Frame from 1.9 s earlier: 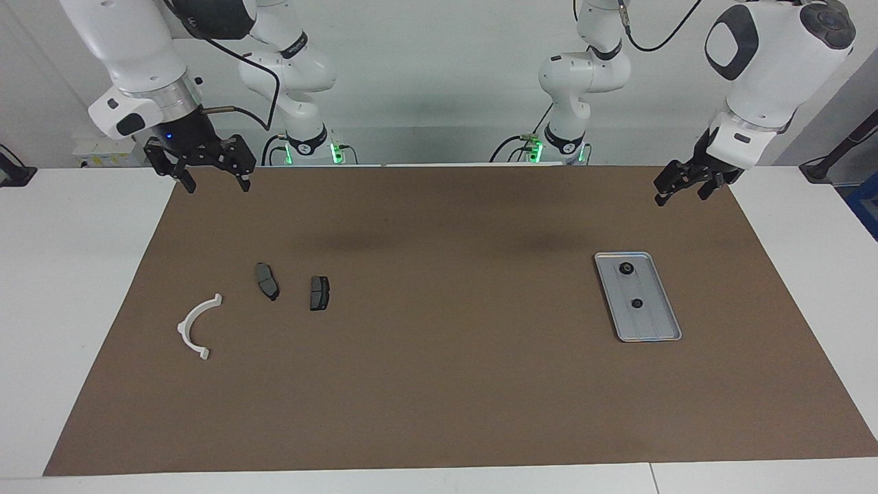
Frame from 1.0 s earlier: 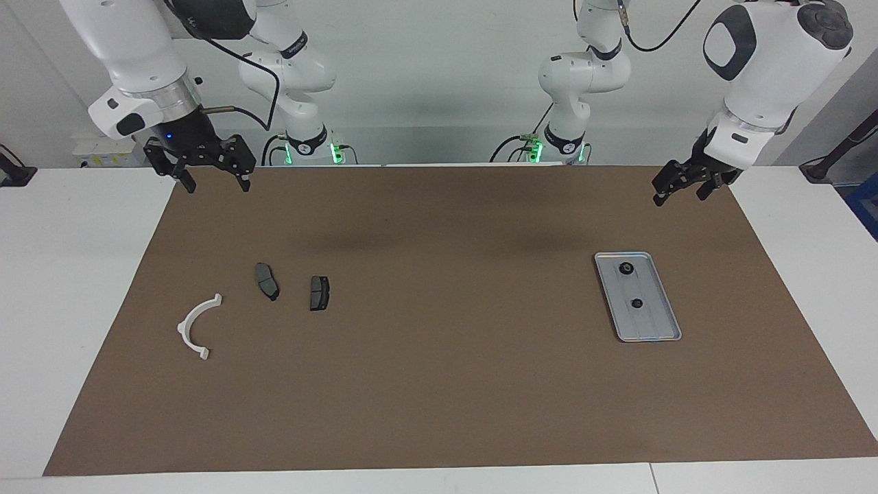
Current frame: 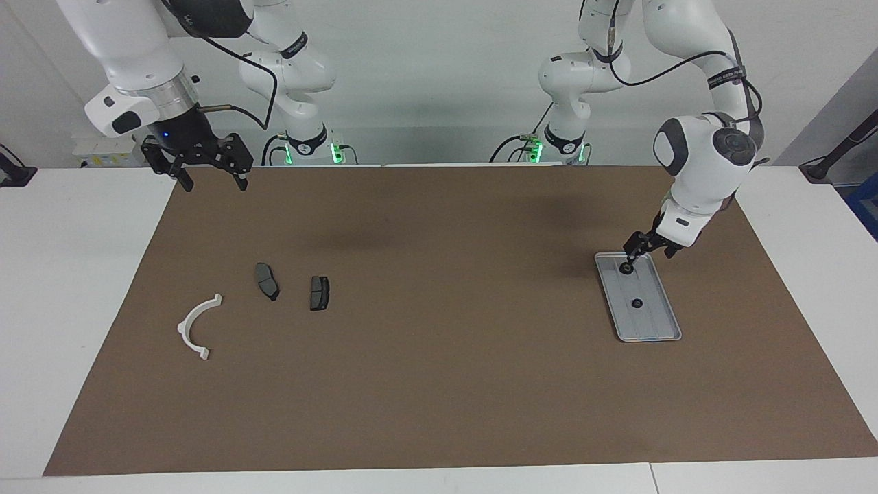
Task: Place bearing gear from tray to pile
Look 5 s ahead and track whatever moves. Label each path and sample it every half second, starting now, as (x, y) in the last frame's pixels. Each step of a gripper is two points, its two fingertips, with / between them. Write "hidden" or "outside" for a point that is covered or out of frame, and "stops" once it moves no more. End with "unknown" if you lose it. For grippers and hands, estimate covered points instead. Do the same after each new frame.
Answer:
larger black bearing gear: (626, 268) (626, 268) (626, 268) (626, 268) (626, 268) (622, 269) (590, 275) (501, 287) (450, 295) stops
robot's left gripper: (628, 265)/(662, 258) (619, 267)/(648, 262) (615, 272)/(638, 268) (616, 272)/(636, 268) (616, 272)/(636, 269) (623, 273)/(634, 270) (571, 284)/(582, 278) (480, 293)/(490, 286) (448, 299)/(459, 292) (448, 304)/(461, 294) (518, 314)/(538, 287)
robot's right gripper: (190, 187)/(241, 186) (185, 182)/(236, 182) (190, 181)/(241, 180) (206, 180)/(257, 177) (208, 179)/(259, 176) (210, 178)/(262, 175) (210, 179)/(262, 175) (211, 178)/(262, 175) (211, 179)/(262, 176) (211, 178)/(262, 175) (226, 177)/(276, 176)

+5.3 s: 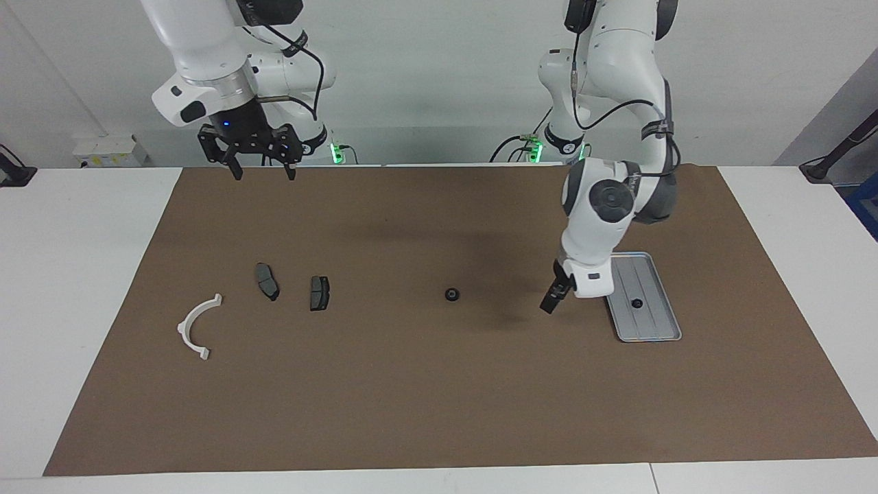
larger black bearing gear: (451, 294) (451, 294) (451, 294) (451, 294) (451, 294) (451, 294) (451, 294) (451, 294) (451, 294) (448, 295) (418, 295)
smaller black bearing gear: (637, 303) (637, 303) (637, 303) (637, 303) (637, 303) (636, 302) (636, 298) (636, 293) (630, 290) (621, 291) (602, 290)
robot's left gripper: (592, 305)/(614, 280) (625, 299)/(655, 286) (627, 300)/(649, 292) (627, 307)/(646, 300) (631, 307)/(647, 301) (634, 307)/(642, 304) (640, 301)/(648, 298) (638, 296)/(646, 293) (632, 294)/(639, 290) (622, 294)/(629, 290) (612, 295)/(620, 290)
robot's right gripper: (276, 183)/(323, 186) (362, 217)/(403, 226) (422, 257)/(457, 270) (437, 289)/(472, 302) (434, 291)/(468, 304) (434, 290)/(467, 303) (434, 290)/(465, 302) (438, 291)/(463, 301) (445, 293)/(460, 299) (444, 294)/(456, 299) (406, 298)/(420, 302)

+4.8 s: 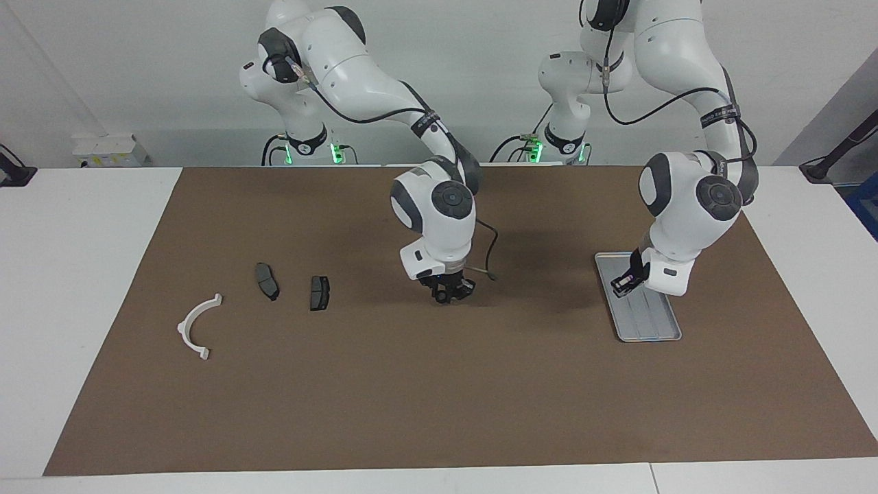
larger black bearing gear: (442, 296) (373, 292) (296, 305) (285, 327) (285, 347) stops
smaller black bearing gear: (619, 291) (569, 290) (457, 291) (443, 298) (446, 300) (456, 299) stops
robot's left gripper: (619, 295)/(626, 290) (569, 295)/(576, 290) (469, 297)/(477, 293) (448, 302)/(456, 297) (449, 305)/(456, 300) (459, 309)/(474, 297) (588, 269)/(615, 243) (673, 189)/(707, 173) (663, 186)/(699, 174) (667, 187)/(702, 175) (669, 194)/(706, 184)
robot's right gripper: (426, 297)/(439, 302) (359, 292)/(375, 294) (291, 306)/(308, 305) (279, 328)/(295, 327) (279, 348)/(294, 347) (281, 352)/(296, 351) (275, 352)/(301, 350) (309, 302)/(351, 304) (387, 265)/(425, 275) (426, 256)/(462, 268) (434, 279)/(468, 291)

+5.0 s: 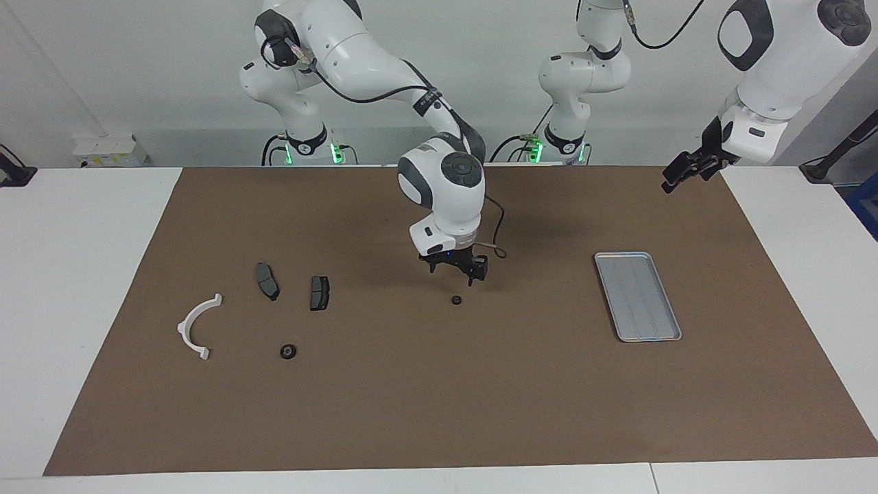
smaller black bearing gear: (456, 299) (456, 299) (456, 299) (456, 299) (456, 299) (454, 301) (419, 300) (331, 292) (266, 298) (252, 330) (250, 355)
robot's right gripper: (434, 278)/(468, 290) (434, 284)/(468, 296) (434, 289)/(468, 302) (438, 294)/(466, 304) (450, 299)/(464, 304) (453, 302)/(462, 305) (419, 306)/(428, 309) (325, 283)/(337, 284) (247, 309)/(260, 307) (241, 347)/(253, 345) (245, 356)/(256, 355)

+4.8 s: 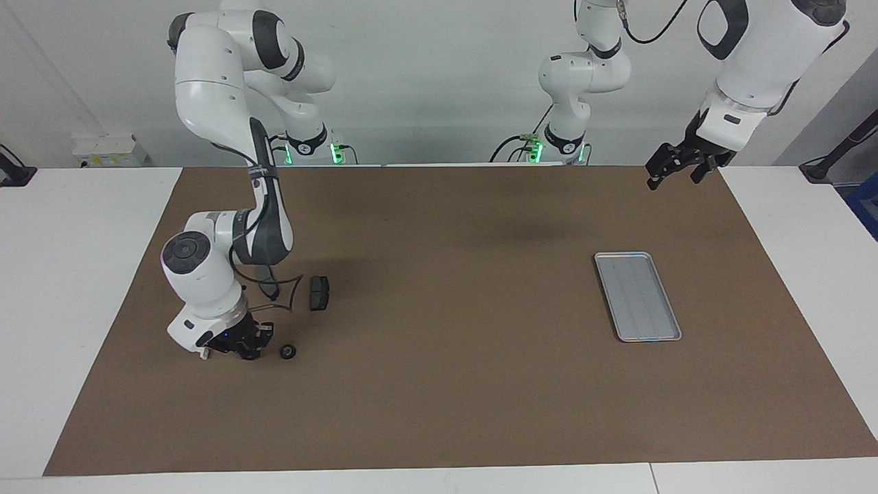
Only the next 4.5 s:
robot's right gripper: (245, 355)/(256, 354) (243, 357)/(256, 355) (229, 328)/(273, 322) (215, 258)/(267, 252) (201, 219)/(253, 215) (188, 195)/(242, 192) stops

